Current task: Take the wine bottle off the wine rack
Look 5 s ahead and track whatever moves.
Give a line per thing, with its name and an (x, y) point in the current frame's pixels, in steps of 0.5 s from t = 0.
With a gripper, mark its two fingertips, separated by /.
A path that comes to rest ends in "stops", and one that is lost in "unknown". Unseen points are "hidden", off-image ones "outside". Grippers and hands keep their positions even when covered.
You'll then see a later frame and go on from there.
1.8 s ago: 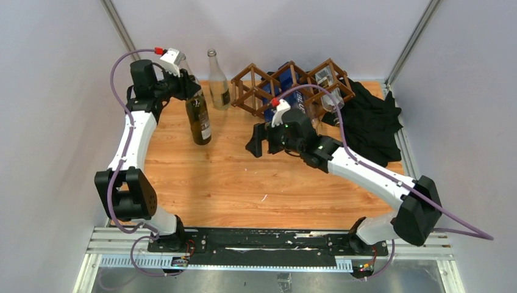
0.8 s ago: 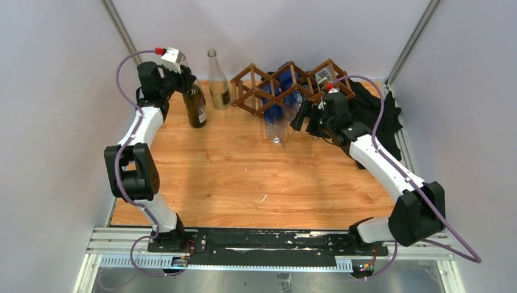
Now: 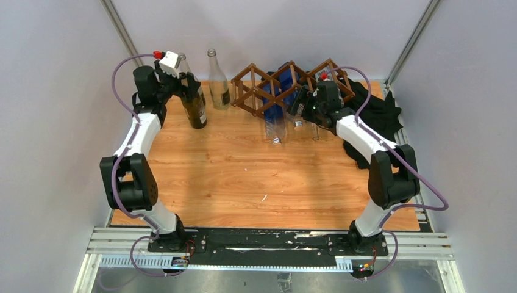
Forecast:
blue square bottle: (292, 96) (292, 96) (293, 105) (297, 121) (300, 144) (301, 140) (271, 152) (252, 154) (240, 155) (234, 158) (238, 150)
robot's left gripper: (179, 74)/(200, 82) (182, 79)/(201, 92) (215, 115)/(226, 135) (224, 111)/(228, 138) (227, 125)/(226, 151) (231, 132)/(228, 159) (245, 140)/(240, 169) (245, 145)/(242, 173) (245, 147)/(244, 165) (242, 150)/(243, 168) (234, 122)/(245, 132)
robot's right gripper: (289, 110)/(307, 117) (288, 108)/(300, 113) (289, 117)/(301, 122) (296, 139)/(307, 145) (304, 154)/(315, 161) (308, 150)/(320, 156) (279, 157)/(292, 159) (253, 157)/(266, 157) (240, 160)/(253, 158) (249, 136)/(266, 135) (273, 138)/(288, 135)

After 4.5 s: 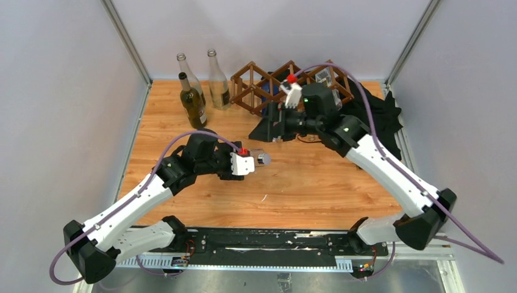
blue square bottle: (234, 158) (238, 150) (242, 142) (245, 136) (243, 146) (238, 142) (228, 127) (220, 113) (218, 108) (216, 103) (214, 100)
robot's left gripper: (242, 150)/(243, 168) (234, 122)/(245, 131) (248, 123)/(254, 129) (251, 122)/(254, 128) (248, 114)/(252, 124) (243, 122)/(246, 135) (226, 103)/(233, 116) (219, 92)/(227, 103) (218, 79)/(227, 89) (217, 76)/(227, 86) (208, 66)/(224, 81)
robot's right gripper: (250, 136)/(267, 134) (273, 138)/(288, 135) (247, 151)/(259, 140) (237, 157)/(245, 145) (237, 167)/(244, 156) (239, 164)/(251, 149) (264, 147)/(282, 138) (289, 129)/(309, 128) (311, 121)/(332, 127) (319, 118)/(340, 126) (331, 107)/(350, 117)

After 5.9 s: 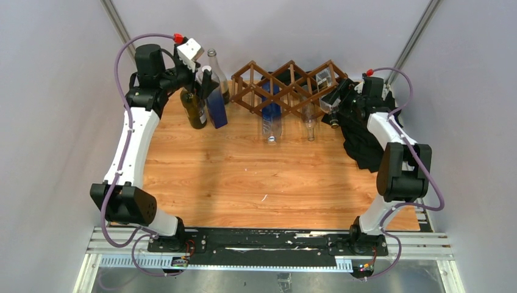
clear bottle with black cap: (328, 92) (328, 98) (328, 99) (327, 95) (327, 98) (328, 114) (324, 133) (300, 135) (276, 139) (247, 148) (239, 153)
robot's left gripper: (201, 66)/(219, 83) (205, 82)/(221, 99) (207, 84)/(222, 102) (208, 85)/(222, 102) (208, 86)/(222, 103) (209, 87)/(223, 103) (213, 89)/(226, 106) (221, 96)/(231, 118) (234, 124)/(232, 152) (241, 139)/(234, 165) (237, 143)/(232, 163)
robot's right gripper: (324, 99)/(337, 109) (325, 103)/(335, 111) (324, 108)/(335, 116) (320, 107)/(330, 115) (320, 107)/(329, 115) (321, 125)/(331, 133) (323, 143)/(332, 153) (312, 144)/(322, 152) (276, 153)/(288, 156) (248, 161)/(261, 161) (236, 167)/(250, 166)

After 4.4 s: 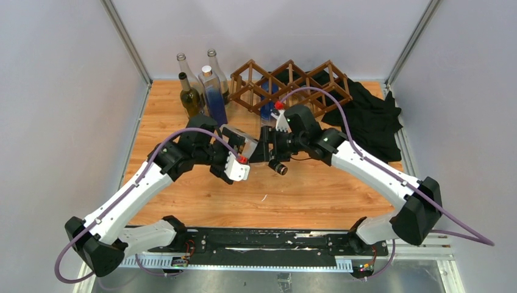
clear bottle with black cap: (249, 147) (241, 152) (233, 156) (224, 143) (229, 140) (232, 142) (234, 144) (245, 151) (244, 157) (237, 159) (235, 156)
robot's left gripper: (243, 139)/(236, 165) (238, 142)/(232, 164) (234, 145)/(232, 164) (223, 131)/(231, 147) (229, 137)/(236, 150) (235, 139)/(239, 151) (233, 140)/(237, 154) (228, 131)/(233, 152) (232, 122)/(237, 137) (234, 125)/(237, 137) (234, 130)/(236, 135)
robot's right gripper: (250, 160)/(263, 161) (237, 168)/(250, 166) (237, 160)/(252, 158) (255, 134)/(269, 131) (239, 131)/(253, 125) (236, 134)/(246, 125) (229, 139)/(236, 130) (242, 149)/(252, 138) (238, 159)/(247, 146) (232, 161)/(241, 148) (228, 158)/(238, 146)

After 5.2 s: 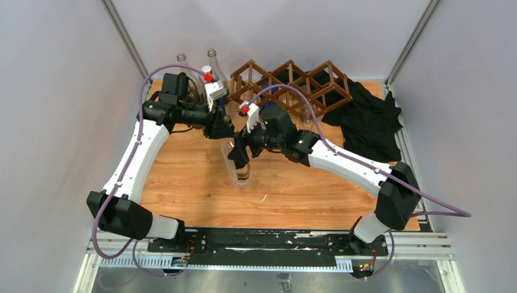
clear bottle with black cap: (236, 155) (215, 132) (199, 126) (199, 122) stops
blue square bottle with white lettering: (270, 110) (270, 110) (270, 110) (270, 110) (270, 110) (270, 110) (270, 110) (272, 119) (276, 134) (279, 146) (281, 160)
robot's left gripper: (233, 128)/(235, 133) (213, 111)/(217, 117) (194, 105)/(199, 109) (193, 98)/(199, 103) (183, 87)/(201, 100) (174, 87)/(194, 99) (175, 96)/(195, 107) (184, 101)/(202, 114) (194, 105)/(211, 121) (205, 109)/(220, 126) (224, 121)/(233, 144)
robot's right gripper: (229, 156)/(240, 144) (231, 153)/(245, 138) (251, 136)/(269, 128) (269, 128)/(289, 128) (267, 127)/(286, 131) (263, 120)/(279, 126) (263, 120)/(274, 125) (266, 130)/(277, 135) (271, 144)/(283, 148) (278, 156)/(291, 160) (286, 170)/(299, 172)

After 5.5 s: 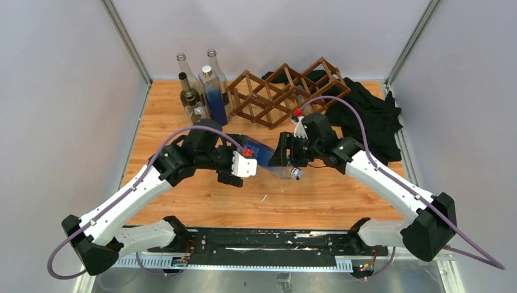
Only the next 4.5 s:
blue square bottle with white lettering: (268, 157) (255, 163) (246, 166) (244, 160) (242, 136) (245, 154) (243, 164) (241, 152) (232, 135) (223, 123)
robot's left gripper: (246, 145)/(244, 173) (252, 147)/(252, 174) (250, 156)/(249, 173) (246, 155)/(249, 173) (241, 125)/(249, 140) (249, 149)/(252, 164) (246, 158)/(248, 172) (207, 117)/(221, 132) (175, 108)/(197, 118) (171, 106)/(194, 115)
robot's right gripper: (269, 164)/(281, 164) (253, 169)/(265, 168) (248, 171)/(259, 169) (267, 146)/(282, 142) (275, 147)/(287, 141) (250, 150)/(259, 138) (241, 148)/(245, 137) (241, 140)/(253, 130) (223, 121)/(235, 113) (213, 111)/(225, 102)

